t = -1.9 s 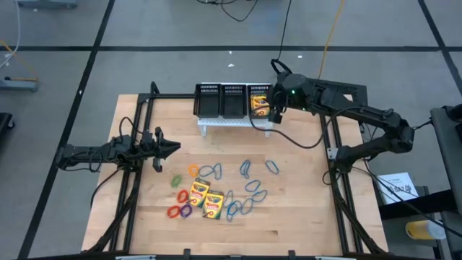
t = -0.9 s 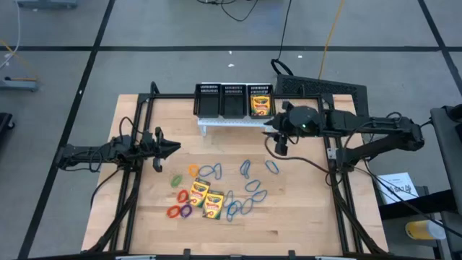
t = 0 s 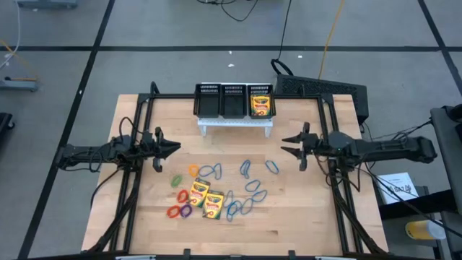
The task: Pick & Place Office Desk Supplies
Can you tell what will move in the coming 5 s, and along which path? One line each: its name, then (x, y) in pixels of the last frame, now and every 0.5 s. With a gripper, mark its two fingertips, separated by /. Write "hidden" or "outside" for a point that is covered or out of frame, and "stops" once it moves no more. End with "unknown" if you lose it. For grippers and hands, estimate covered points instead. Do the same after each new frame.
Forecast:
robot's left gripper: (181, 144)/(181, 147) (181, 144)/(181, 147) (180, 144)/(180, 146) (180, 142)/(180, 144) (184, 144)/(184, 147) (192, 161)/(191, 166) (208, 174)/(209, 182) (199, 183)/(202, 190) (198, 174)/(202, 182) (207, 176)/(207, 185) (208, 183)/(207, 192)
robot's right gripper: (282, 145)/(283, 139) (290, 154)/(289, 149) (289, 159)/(288, 156) stops

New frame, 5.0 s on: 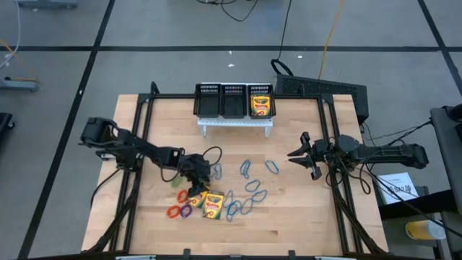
yellow crayon box: (199, 192) (199, 193) (199, 193) (199, 193) (204, 189) (209, 182) (209, 169) (208, 167) (212, 165) (217, 163) (221, 163)
robot's left gripper: (208, 183)/(207, 192) (207, 184)/(206, 189) (206, 186)/(206, 188) (206, 185)/(206, 185) (210, 180)/(210, 180) (214, 169)/(214, 169) (215, 161)/(215, 161) (216, 160)/(216, 160) (215, 160)/(215, 160) (221, 163)/(221, 163) (229, 163)/(229, 163)
robot's right gripper: (287, 161)/(287, 158) (287, 161)/(287, 158) (287, 161)/(287, 158) (287, 161)/(287, 158) (287, 161)/(287, 158) (287, 161)/(287, 158) (287, 161)/(287, 158) (291, 157)/(290, 154) (287, 150)/(286, 147) (274, 153)/(273, 146) (250, 160)/(250, 150)

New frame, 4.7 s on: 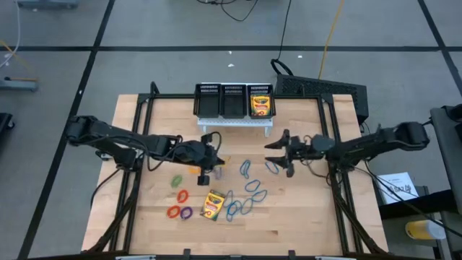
yellow crayon box: (219, 162) (223, 163) (227, 164) (227, 164) (228, 165) (228, 166) (227, 167) (236, 160) (253, 150) (261, 146) (263, 135)
robot's left gripper: (225, 163)/(225, 163) (230, 164)/(230, 164) (230, 163)/(230, 163) (229, 164)/(229, 164) (230, 164)/(230, 164) (230, 163)/(230, 164) (232, 159)/(231, 161) (209, 154)/(209, 156) (193, 154)/(193, 156) (187, 155)/(187, 156) (184, 157)/(184, 159)
robot's right gripper: (264, 157)/(264, 147) (241, 161)/(241, 150) (233, 170)/(233, 158) (227, 174)/(226, 162) (226, 169)/(226, 162) (226, 167)/(226, 166) (226, 167)/(226, 166) (238, 159)/(238, 158) (258, 147)/(258, 146) (266, 143)/(266, 142) (267, 141)/(267, 140)

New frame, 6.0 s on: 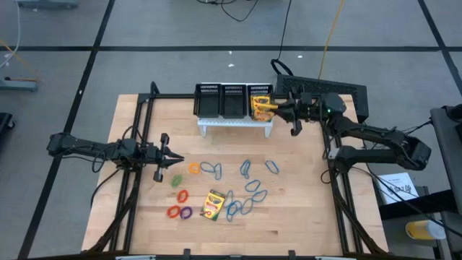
robot's right gripper: (272, 106)/(272, 105) (270, 93)/(270, 92) (268, 98)/(268, 97) (268, 103)/(267, 102) (267, 105)/(267, 104) (267, 105)/(267, 102) (267, 97)/(268, 90) (267, 93)/(269, 85) (270, 116)/(269, 109) (273, 160)/(270, 155) (273, 179)/(272, 177)

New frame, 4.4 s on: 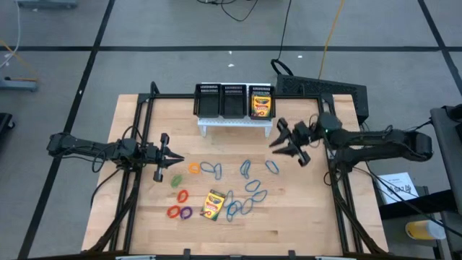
robot's left gripper: (184, 159)/(184, 161) (184, 159)/(184, 161) (184, 159)/(184, 161) (184, 158)/(184, 160) (184, 158)/(184, 160) (184, 158)/(184, 160) (182, 153)/(182, 155) (185, 147)/(185, 148) (191, 149)/(190, 153) (202, 162)/(202, 170) (215, 179)/(216, 188)
robot's right gripper: (273, 151)/(270, 146) (272, 178)/(271, 176) (281, 172)/(280, 172) (284, 164)/(284, 164) (284, 158)/(284, 158) (284, 161)/(284, 161) (288, 160)/(288, 160) stops

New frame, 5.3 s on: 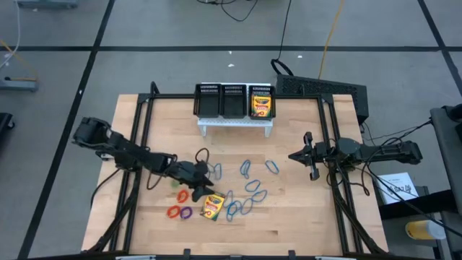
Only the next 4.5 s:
yellow crayon box: (212, 205) (212, 205) (212, 207) (212, 207) (212, 207) (213, 207) (215, 206) (220, 195) (224, 182) (222, 176)
blue rubber band: (228, 199) (228, 199) (228, 199) (228, 199) (228, 199) (228, 198) (229, 198) (237, 193) (245, 188) (245, 188)
blue rubber band: (235, 208) (235, 208) (235, 208) (235, 208) (235, 208) (235, 208) (235, 208) (238, 201) (241, 195) (241, 195)
blue rubber band: (231, 212) (231, 212) (231, 212) (231, 212) (231, 212) (231, 212) (231, 212) (233, 207) (235, 201) (235, 201)
robot's left gripper: (213, 186)/(215, 194) (211, 189)/(214, 196) (210, 194)/(211, 201) (210, 192)/(212, 199) (210, 192)/(211, 198) (211, 194)/(211, 195) (212, 193)/(212, 193) (216, 191)/(216, 191) (216, 181)/(216, 181) (217, 172)/(217, 172)

